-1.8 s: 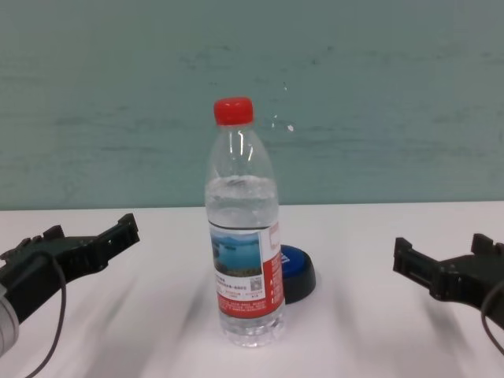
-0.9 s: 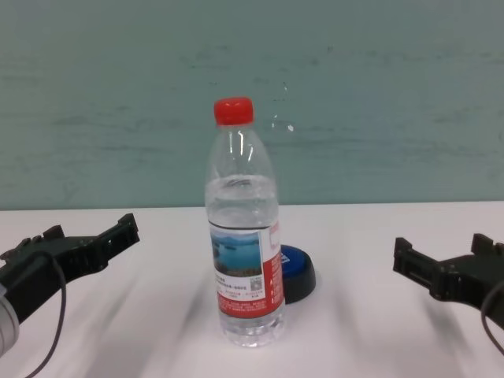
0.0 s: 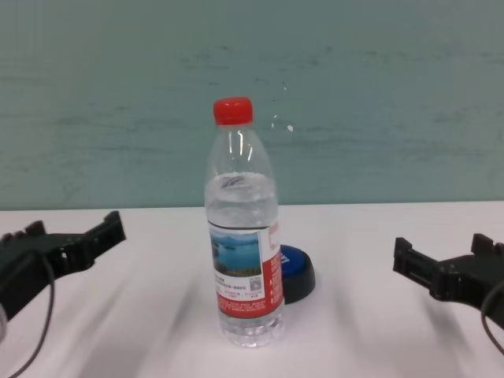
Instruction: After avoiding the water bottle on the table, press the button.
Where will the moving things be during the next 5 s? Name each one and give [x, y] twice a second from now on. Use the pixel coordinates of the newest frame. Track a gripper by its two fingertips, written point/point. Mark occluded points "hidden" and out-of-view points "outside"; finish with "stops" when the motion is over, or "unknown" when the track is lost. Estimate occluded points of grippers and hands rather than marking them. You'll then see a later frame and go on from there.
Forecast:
robot's left gripper: [13, 212]/[90, 222] outside/[64, 240] [1, 253]/[87, 278] [60, 264]/[141, 298] [105, 256]/[181, 298] [118, 240]/[192, 286] [125, 224]/[198, 269] [127, 221]/[199, 264] [127, 220]/[199, 264] [115, 215]/[188, 265] [63, 205]/[137, 264]

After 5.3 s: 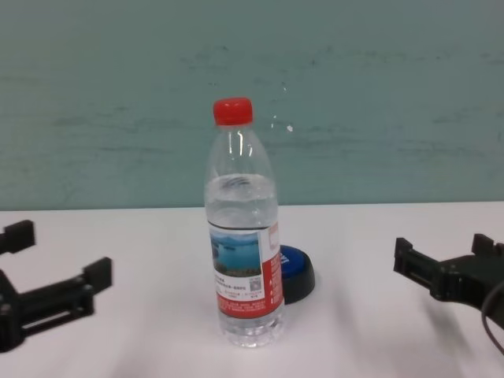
robot's left gripper: [20, 201]/[93, 258] outside/[37, 247] outside/[34, 221] [15, 161]/[71, 200] [54, 158]/[108, 191] [88, 166]/[138, 197] [118, 165]/[166, 195] [142, 162]/[190, 192] [149, 170]/[196, 200] [153, 177]/[200, 208] [156, 178]/[203, 210]

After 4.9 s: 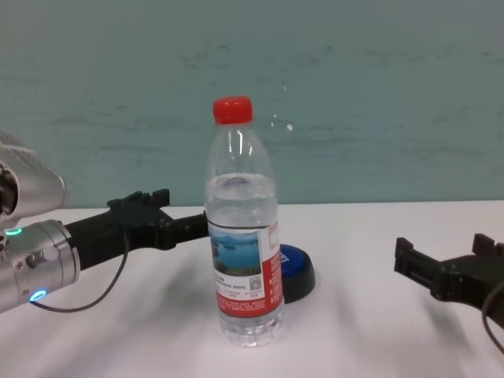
robot's left gripper: [156, 178]/[203, 210] [157, 180]/[204, 212] [135, 178]/[183, 210] [62, 164]/[117, 200] [4, 148]/[68, 190] [8, 165]/[77, 211] [41, 190]/[112, 237] [51, 211]/[123, 256] [51, 219]/[124, 262] [55, 222]/[127, 262] [64, 227]/[137, 266]

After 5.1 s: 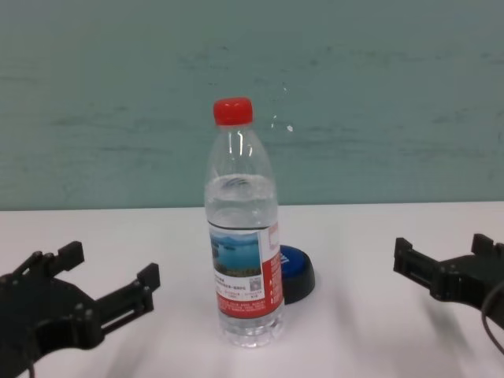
robot's right gripper: [395, 236]/[465, 235] [395, 236]/[465, 235] [395, 236]/[465, 235] [395, 236]/[465, 235] [395, 236]/[465, 235] [395, 236]/[465, 235] [396, 238]/[466, 236] [398, 238]/[467, 233] [399, 239]/[462, 227] [404, 246]/[463, 224] [408, 258]/[463, 228]

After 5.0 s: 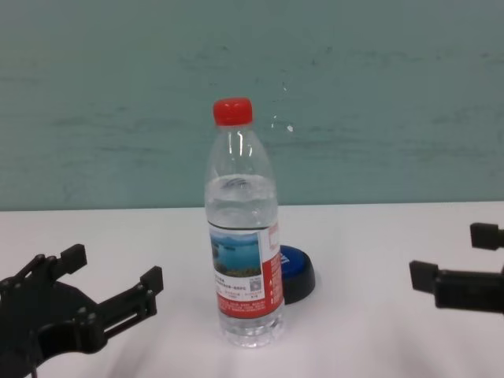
robot's right gripper: [408, 258]/[463, 228] [414, 250]/[468, 221] [410, 235]/[464, 210] [405, 237]/[459, 212] [405, 236]/[458, 211] [409, 214]/[460, 189] [427, 171]/[476, 150] [422, 164]/[467, 146] [396, 171]/[439, 156] [376, 167]/[418, 152] [354, 171]/[395, 157]

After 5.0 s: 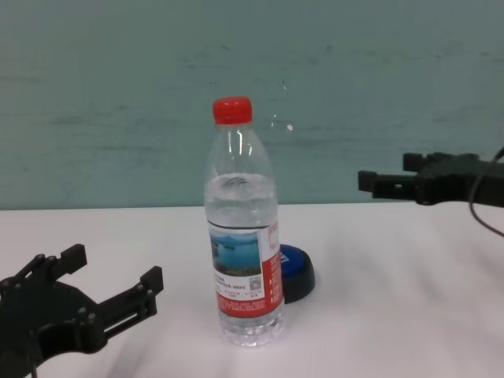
robot's right gripper: [354, 171]/[395, 157] [333, 179]/[374, 164] [322, 193]/[362, 176] [316, 203]/[357, 186] [314, 205]/[355, 188] [307, 199]/[346, 182] [290, 195]/[328, 178] [282, 200]/[319, 183] [274, 203]/[310, 187] [262, 210]/[298, 194] [263, 222]/[298, 206]

